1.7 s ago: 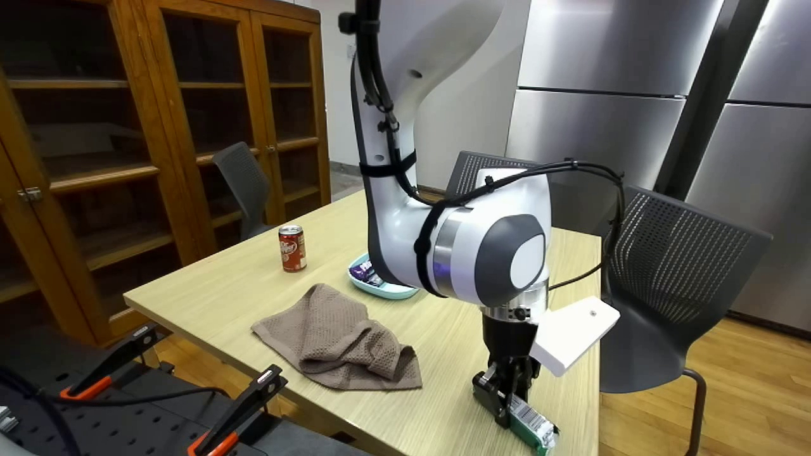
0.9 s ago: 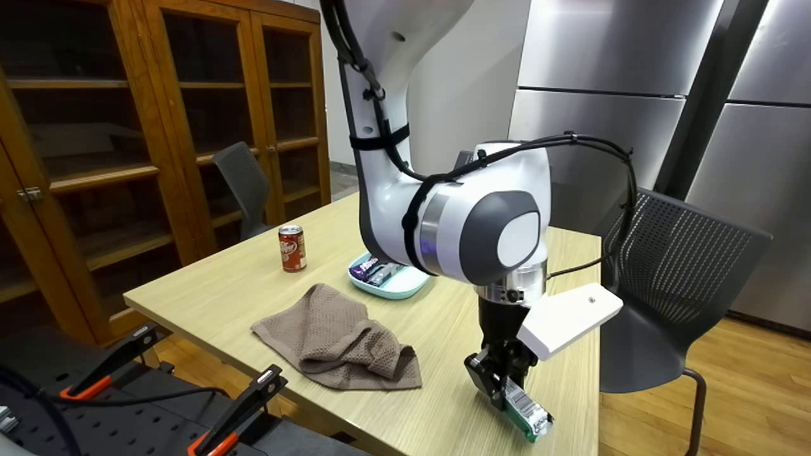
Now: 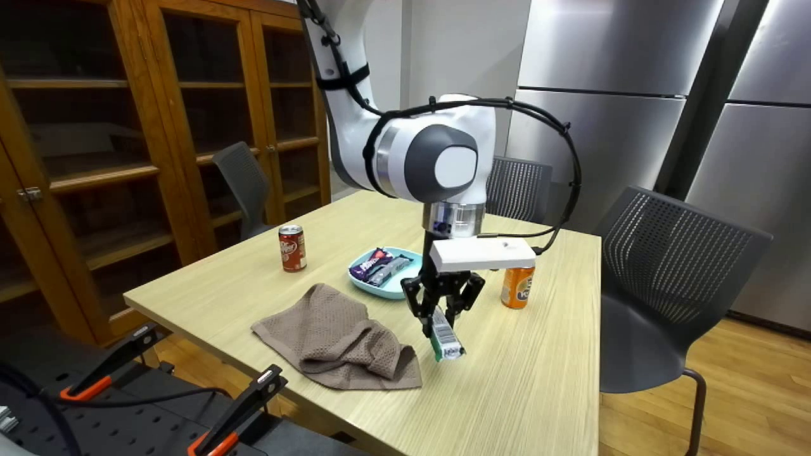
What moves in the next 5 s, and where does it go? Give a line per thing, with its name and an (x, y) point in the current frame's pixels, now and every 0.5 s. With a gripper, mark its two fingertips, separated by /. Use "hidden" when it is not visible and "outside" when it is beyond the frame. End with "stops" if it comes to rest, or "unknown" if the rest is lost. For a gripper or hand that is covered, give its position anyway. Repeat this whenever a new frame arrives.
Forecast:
green and white snack bar: (442, 334) (425, 295) (408, 256) (403, 247) (406, 257) (407, 266) (408, 272) (410, 275) stops
gripper: (448, 334)/(429, 338) (425, 295)/(407, 295) (413, 257)/(396, 255) (413, 252)/(398, 247) (414, 263)/(401, 258) (415, 274)/(402, 269) (416, 277)/(402, 273) (426, 280)/(392, 271) (425, 276)/(388, 268) (424, 270)/(384, 265) (423, 270)/(382, 267)

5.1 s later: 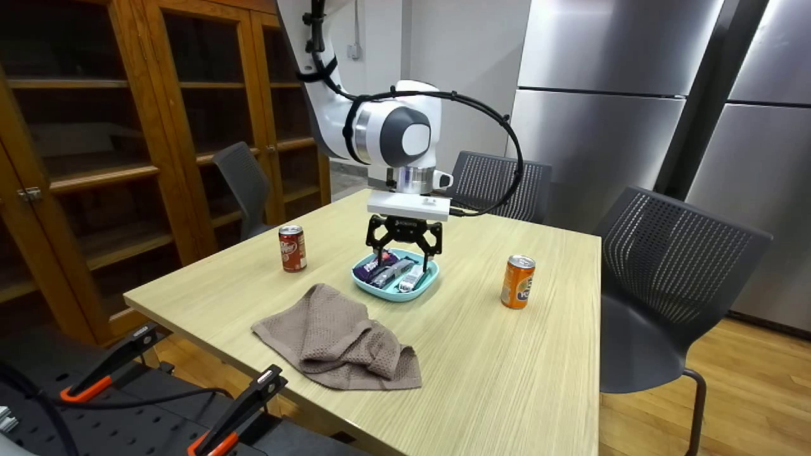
gripper: (423, 270)/(382, 267) (413, 280)/(371, 276) (395, 296)/(353, 291) (386, 306)/(343, 303) (372, 315)/(328, 312) (370, 314)/(325, 310) (368, 310)/(323, 305) (355, 314)/(328, 310) (341, 314)/(340, 313) (348, 313)/(335, 311) (362, 305)/(323, 300)

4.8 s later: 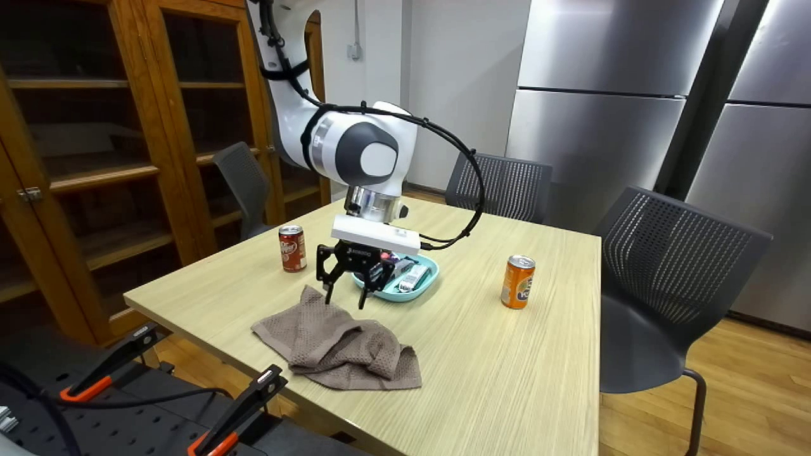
gripper: (358, 307)/(329, 303) (364, 306)/(319, 301) (361, 318)/(315, 312) (354, 325)/(308, 320) (345, 329)/(316, 325) (344, 330)/(319, 327) (344, 328)/(329, 326) (364, 324)/(323, 320) (368, 325)/(322, 322) (364, 327)/(318, 323) (357, 332)/(311, 328)

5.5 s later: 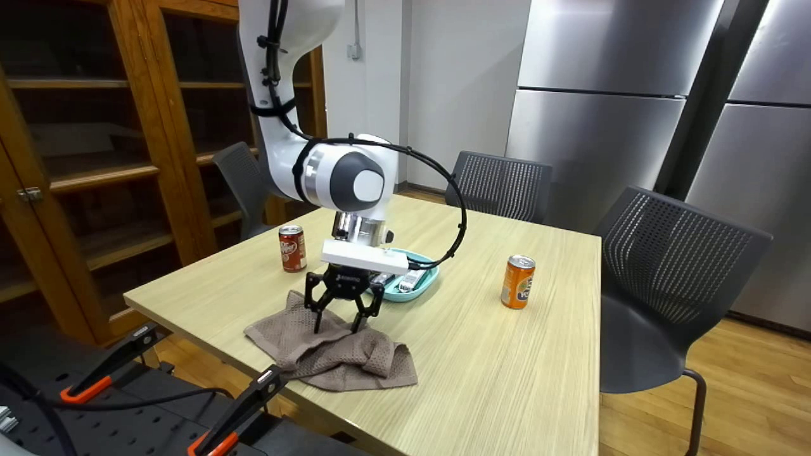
brown towel: (329, 347) (323, 348) (322, 348) (323, 343) (325, 337) (327, 333) (334, 326) (345, 313) (354, 301) (367, 286) (381, 273)
gripper: (352, 334)/(316, 331) (340, 334)/(331, 334) (339, 334)/(332, 333) (339, 324)/(336, 324) (339, 310)/(337, 310) (339, 306)/(337, 305) (343, 296)/(341, 296) (348, 277)/(345, 277) (352, 265)/(350, 265) (364, 244)/(362, 244) (381, 226)/(378, 226)

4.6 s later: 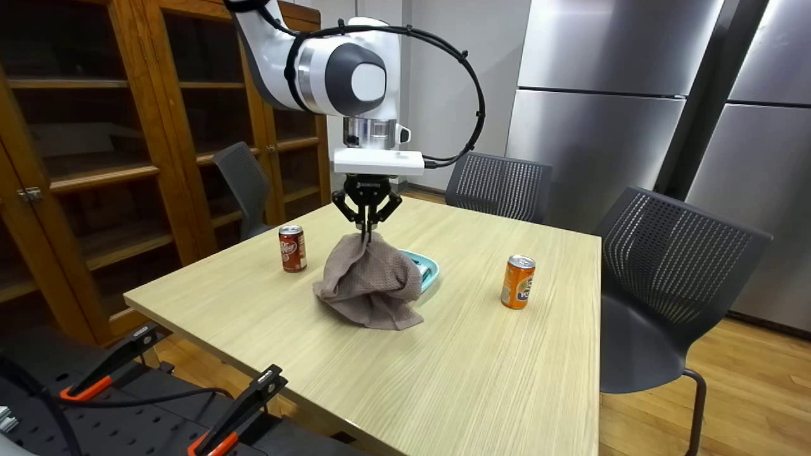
brown towel: (370, 282) (384, 270) (392, 267) (394, 269) (395, 271) (395, 277) (398, 280) (403, 280) stops
gripper: (367, 241)/(365, 241) (384, 223)/(382, 223) (393, 221)/(391, 221) (397, 223)/(395, 223) (402, 227)/(400, 227) (399, 243)/(397, 243) (405, 247)/(403, 247) (423, 247)/(421, 247) (426, 253)/(416, 252) (427, 247)/(397, 245) (406, 250)/(369, 248)

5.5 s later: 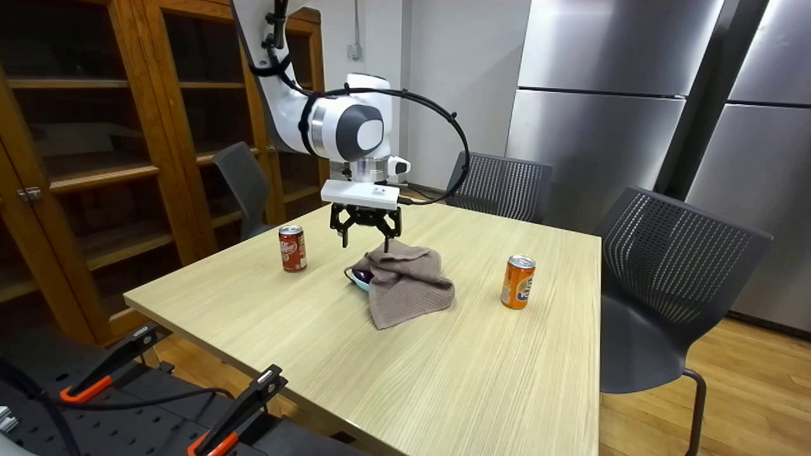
gripper: (385, 250)/(347, 247) (372, 251)/(334, 243) (372, 253)/(334, 246) (371, 264)/(332, 259) (366, 264)/(328, 259) (364, 264)/(327, 260) (372, 263)/(335, 260) (370, 266)/(334, 263) (360, 269)/(344, 269) (355, 269)/(352, 269) (353, 268)/(350, 268)

